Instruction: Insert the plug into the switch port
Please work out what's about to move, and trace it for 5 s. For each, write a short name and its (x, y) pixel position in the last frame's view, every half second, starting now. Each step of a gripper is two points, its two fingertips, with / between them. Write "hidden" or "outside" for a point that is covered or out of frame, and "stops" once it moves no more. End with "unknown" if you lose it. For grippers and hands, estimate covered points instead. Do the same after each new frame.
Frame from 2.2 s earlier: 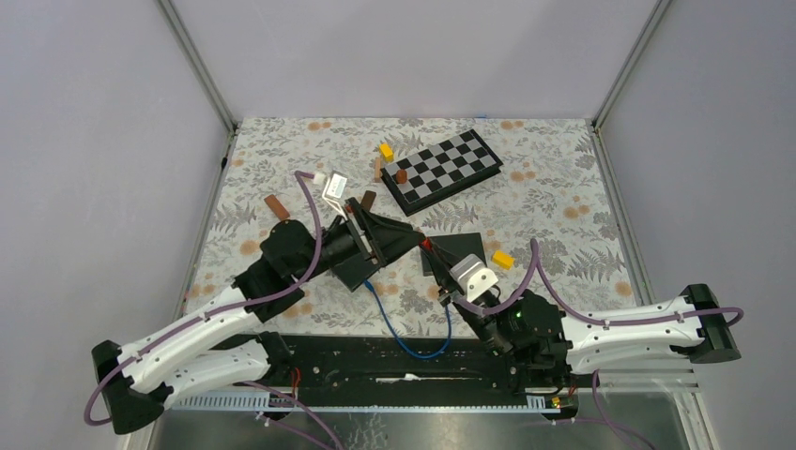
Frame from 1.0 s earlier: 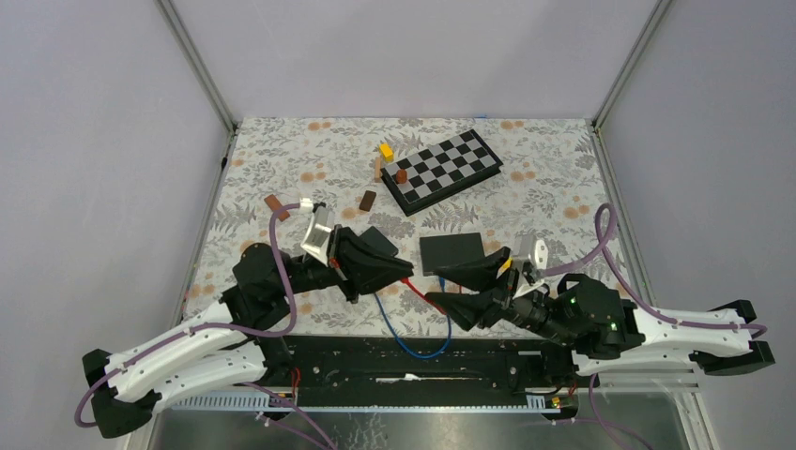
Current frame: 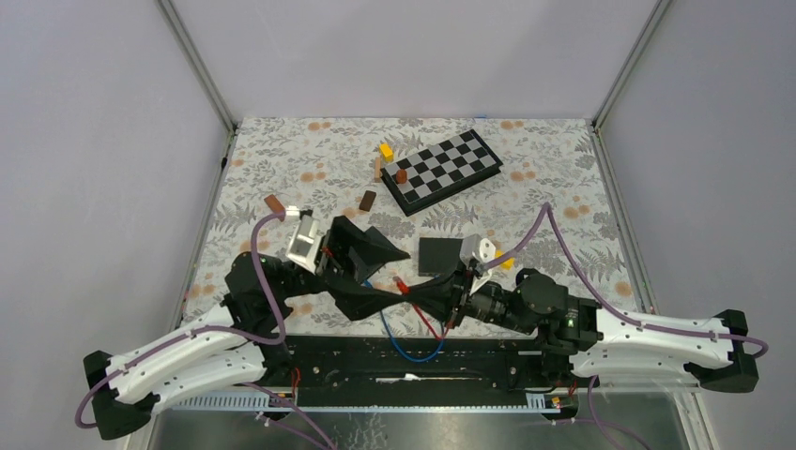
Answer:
red network cable with plugs: (430, 312) (443, 293) (443, 292) (442, 296) (440, 299) stops
robot's left gripper: (410, 256)/(405, 294) (402, 218)/(415, 230) (414, 227)/(426, 232) (425, 231)/(429, 234) (420, 242)/(421, 243) (396, 252)/(396, 252) (399, 252)/(399, 252) (404, 249)/(404, 249) (402, 246)/(402, 246) stops
robot's right gripper: (401, 292)/(401, 292) (427, 244)/(427, 244) (428, 243)/(428, 243) (422, 247)/(422, 247) (408, 270)/(421, 255) (403, 280)/(406, 266) (416, 266)/(417, 256) (414, 261)/(414, 250) (408, 260)/(407, 251) (405, 260)/(404, 252) (402, 260)/(401, 257)

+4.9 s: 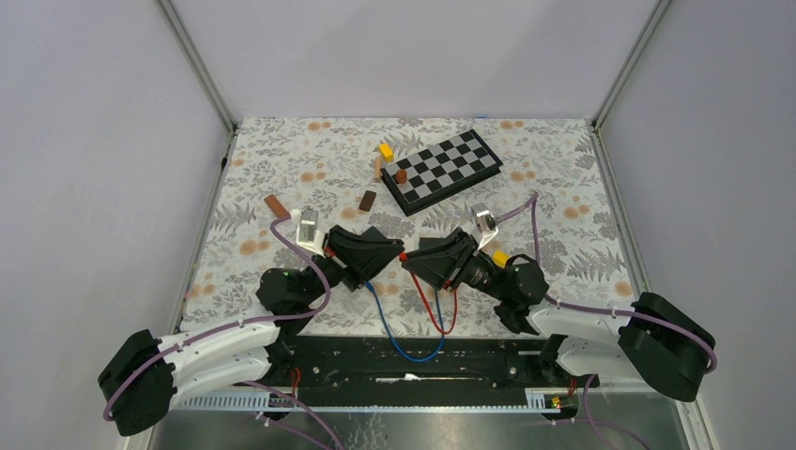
red network cable with plugs: (434, 301) (435, 305) (438, 313) stops
robot's left gripper: (402, 242)/(402, 242) (394, 227)/(399, 244) (344, 217)/(372, 210) (340, 246)/(369, 238) (342, 238)/(371, 234) (347, 237)/(370, 232) (353, 236)/(372, 232) stops
robot's right gripper: (402, 261)/(401, 256) (405, 256)/(405, 255) (409, 260)/(410, 259) (402, 278)/(403, 277) (393, 279)/(394, 278) stops

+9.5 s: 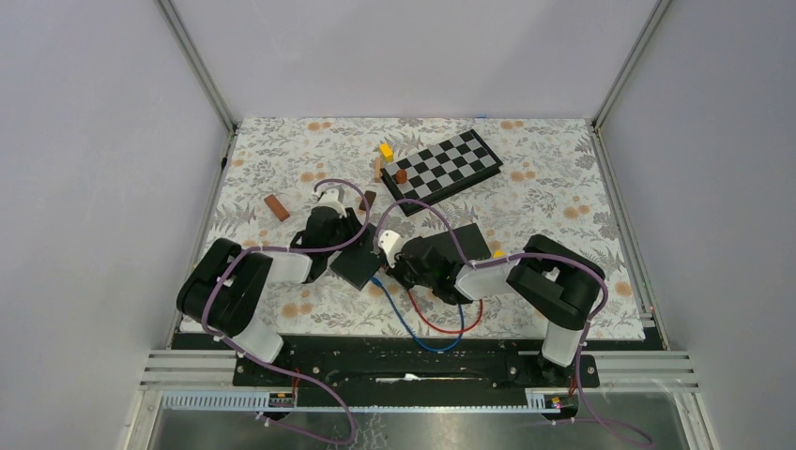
robot's left gripper: (362, 235)/(370, 234) (363, 235)/(370, 234) (361, 234)/(369, 233) (361, 234)/(370, 233) (364, 234)/(378, 233) (370, 238)/(390, 234) (348, 231)/(373, 224) (342, 227)/(367, 221) (403, 191)/(429, 197) (427, 202)/(448, 211) (432, 202)/(451, 211)
robot's right gripper: (389, 269)/(390, 268) (390, 269)/(390, 268) (388, 269)/(389, 268) (388, 269)/(389, 268) (392, 270)/(394, 267) (391, 263)/(399, 254) (410, 257)/(422, 249) (454, 262)/(469, 258) (468, 264)/(484, 262) (464, 279)/(479, 277) (474, 280)/(476, 280)

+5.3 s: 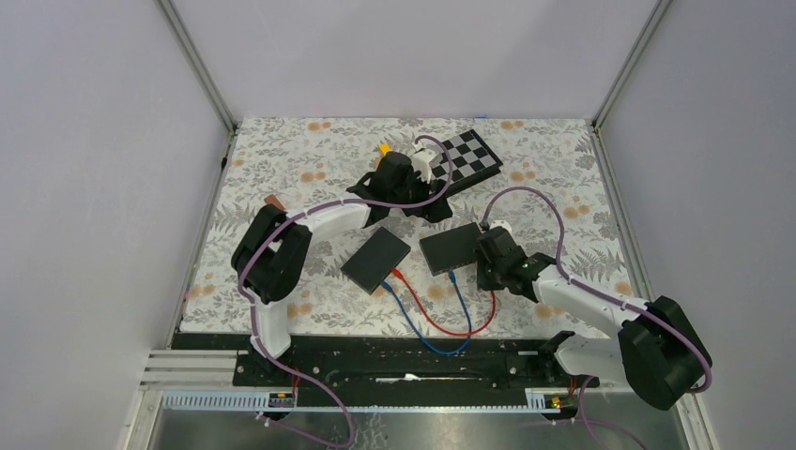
robot's left gripper: (433, 202)/(452, 212) (434, 203)/(452, 213) (432, 207)/(451, 217) (431, 206)/(449, 216) (429, 206)/(448, 215) (428, 212)/(446, 221) (410, 219)/(429, 228) (398, 231)/(418, 239) (419, 212)/(436, 216) (437, 225)/(452, 227) (441, 233)/(454, 234)
robot's right gripper: (479, 282)/(479, 282) (479, 281)/(491, 281) (483, 274)/(492, 274) (482, 276)/(483, 276) (480, 276)/(480, 276) (471, 277)/(491, 275) (473, 267)/(490, 264) (480, 268)/(481, 268) (463, 247)/(463, 247) (450, 243)/(450, 243) (450, 241)/(450, 241)

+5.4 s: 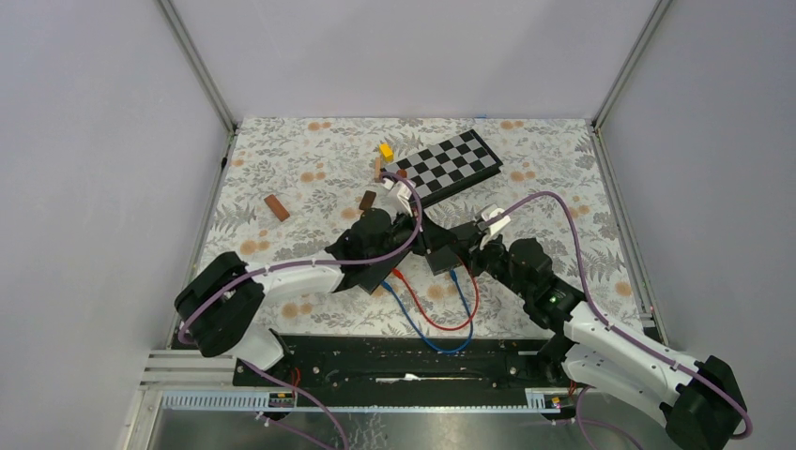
red network cable with plugs: (444, 297) (445, 296) (442, 290) (439, 290) (439, 290) (440, 289) (439, 292) (435, 299) (435, 302) (447, 290) (445, 316)
robot's left gripper: (455, 235)/(456, 235) (449, 235)/(449, 235) (427, 230)/(427, 230) (422, 233)/(422, 233) (424, 232)/(424, 232) (426, 233)/(428, 229) (399, 216)/(408, 205) (366, 221)/(384, 212) (358, 224)/(378, 215) (387, 206)/(413, 204) (424, 214)/(444, 222)
robot's right gripper: (451, 243)/(451, 243) (446, 252)/(463, 238) (439, 254)/(453, 239) (428, 252)/(438, 238) (424, 251)/(432, 240) (429, 243)/(429, 243) (434, 241)/(434, 241) (408, 268)/(408, 268) (406, 269)/(406, 269) (464, 238)/(464, 238) (476, 284)/(476, 284)

